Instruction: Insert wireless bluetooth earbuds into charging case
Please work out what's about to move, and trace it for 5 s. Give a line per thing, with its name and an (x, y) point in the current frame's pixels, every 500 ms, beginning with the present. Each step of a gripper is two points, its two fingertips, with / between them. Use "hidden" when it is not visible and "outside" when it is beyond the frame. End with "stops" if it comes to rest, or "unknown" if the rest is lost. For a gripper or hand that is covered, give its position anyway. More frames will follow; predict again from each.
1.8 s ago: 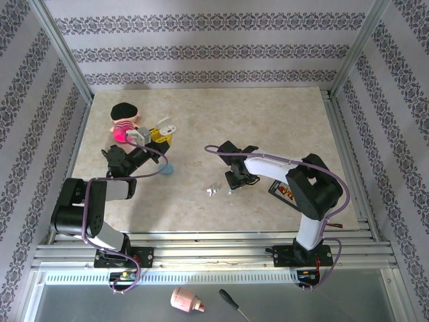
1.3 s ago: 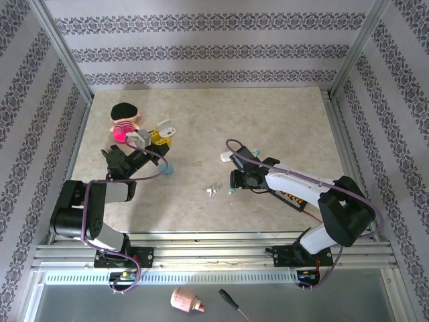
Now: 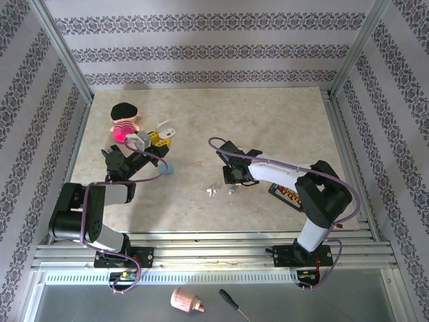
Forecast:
white oval earbud charging case: (166, 129) (165, 130) (165, 130) (165, 130) (165, 130) (175, 134) (187, 139) (200, 145) (207, 149) (210, 151) (211, 151)
robot's left gripper: (165, 133)/(169, 138) (164, 133)/(169, 137) (164, 133)/(169, 137) (164, 133)/(169, 138) (164, 133)/(169, 138) (165, 134)/(169, 138) (180, 139)/(184, 145) (200, 147)/(203, 153) (211, 151)/(213, 158) stops
robot's right gripper: (228, 175)/(237, 174) (232, 181)/(238, 177) (233, 184)/(238, 180) (233, 184)/(238, 181) (233, 183)/(237, 180) (234, 182)/(236, 180) (227, 167)/(231, 166) (213, 155)/(215, 155) (206, 151)/(209, 151) stops

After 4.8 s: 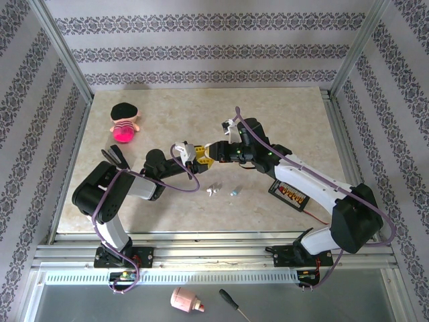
white oval earbud charging case: (210, 151) (211, 150) (212, 149) (211, 149) (210, 143) (210, 138) (211, 138) (214, 140) (217, 138) hidden (227, 135)
robot's left gripper: (212, 152)/(214, 158) (211, 150)/(214, 157) (211, 149)/(213, 156) (210, 149)/(213, 155) (208, 143)/(212, 149) (210, 136)/(213, 142) (207, 133)/(214, 145) (191, 145)/(206, 164) (172, 141)/(193, 153) (149, 154)/(172, 153) (144, 175)/(162, 160)
robot's right gripper: (207, 149)/(209, 149) (205, 147)/(214, 147) (212, 136)/(225, 135) (210, 138)/(224, 138) (214, 139)/(224, 145) (210, 134)/(211, 140) (210, 136)/(210, 139) (213, 137)/(215, 140) (216, 133)/(220, 135) (223, 131)/(238, 134) (204, 149)/(218, 142)

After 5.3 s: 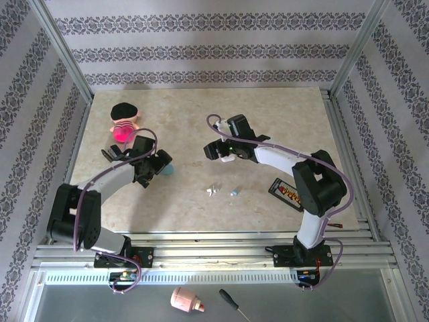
light blue earbud charging case: (166, 169) (166, 169) (167, 169) (169, 168) (176, 167) (183, 166) (188, 165) (188, 164) (188, 164) (188, 163) hidden
robot's left gripper: (153, 177)/(169, 160) (163, 167)/(177, 154) (159, 172)/(174, 160) (163, 171)/(173, 163) (178, 163)/(191, 160) (185, 167)/(204, 169) (184, 160)/(200, 157) (184, 165)/(197, 162) (186, 166)/(195, 164) (187, 159)/(195, 160) (210, 155)/(216, 160)
robot's right gripper: (205, 148)/(220, 141) (212, 145)/(227, 138) (213, 145)/(228, 138) (215, 145)/(230, 138) (220, 141)/(235, 135) (230, 137)/(245, 132) (230, 138)/(246, 134) (233, 137)/(248, 133) (233, 136)/(249, 132) (241, 137)/(255, 138) (234, 145)/(242, 149)

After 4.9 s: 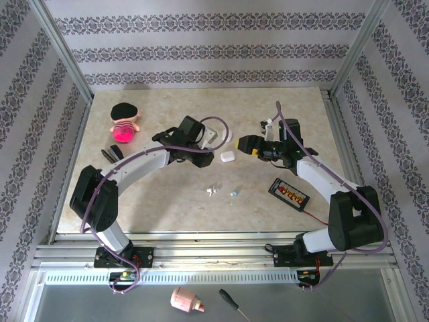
light blue earbud charging case: hidden (225, 158) (223, 156) (227, 146) (228, 137) (227, 136) (226, 137) (224, 138) (221, 144) (220, 149) (219, 148)
robot's left gripper: (206, 154)/(212, 158) (221, 158)/(225, 165) (222, 155)/(226, 162) (211, 146)/(225, 167) (218, 132)/(231, 154) (225, 135)/(232, 150) (225, 136)/(230, 144) (224, 138)/(228, 145) (217, 143)/(220, 151) (219, 150)/(220, 158) (218, 150)/(220, 157)
robot's right gripper: (236, 143)/(246, 147) (225, 150)/(229, 155) (223, 155)/(224, 157) (228, 143)/(229, 146) (232, 133)/(230, 136) (229, 136)/(228, 138) (229, 136)/(228, 139) (239, 129)/(234, 138) (233, 142)/(240, 133) (220, 156)/(228, 140) (220, 150)/(229, 136)

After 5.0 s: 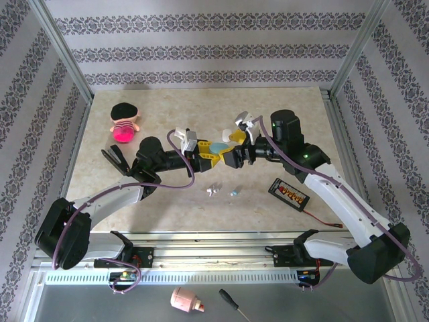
robot's left gripper: (218, 150)/(220, 157) (219, 152)/(220, 159) (219, 153)/(220, 161) (219, 153)/(219, 160) (219, 154)/(220, 161) (218, 152)/(219, 158) (219, 154)/(219, 161) (218, 153)/(218, 161) (215, 154)/(216, 161) (216, 158)/(215, 166) (215, 158)/(215, 166)
robot's right gripper: (220, 150)/(229, 136) (220, 145)/(231, 130) (222, 155)/(229, 139) (223, 151)/(230, 137) (221, 155)/(227, 140) (221, 155)/(226, 143) (222, 145)/(227, 136) (223, 147)/(231, 133) (227, 153)/(234, 141) (220, 151)/(222, 145) (217, 150)/(218, 146)

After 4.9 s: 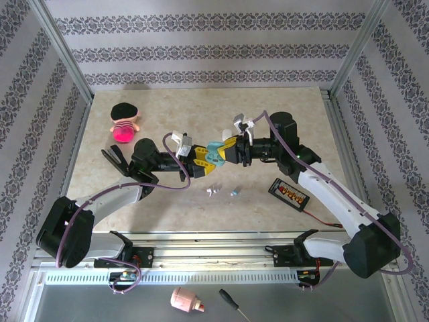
light blue earbud charging case: (216, 154) (212, 151) (208, 148) (204, 146) (204, 147) (204, 148) (204, 147) (201, 150) stops
robot's left gripper: (215, 158)/(215, 166) (213, 153)/(213, 161) (206, 148)/(207, 155) (204, 150)/(205, 157) (204, 151)/(205, 159) (204, 151)/(205, 158) (203, 151)/(205, 158) (198, 156)/(199, 163) stops
robot's right gripper: (218, 149)/(219, 147) (224, 153)/(229, 139) (246, 144)/(257, 141) (252, 157)/(263, 160) (251, 141)/(261, 145) (249, 148)/(257, 151) (248, 148)/(259, 148) (251, 149)/(257, 144) (252, 151)/(257, 147) stops

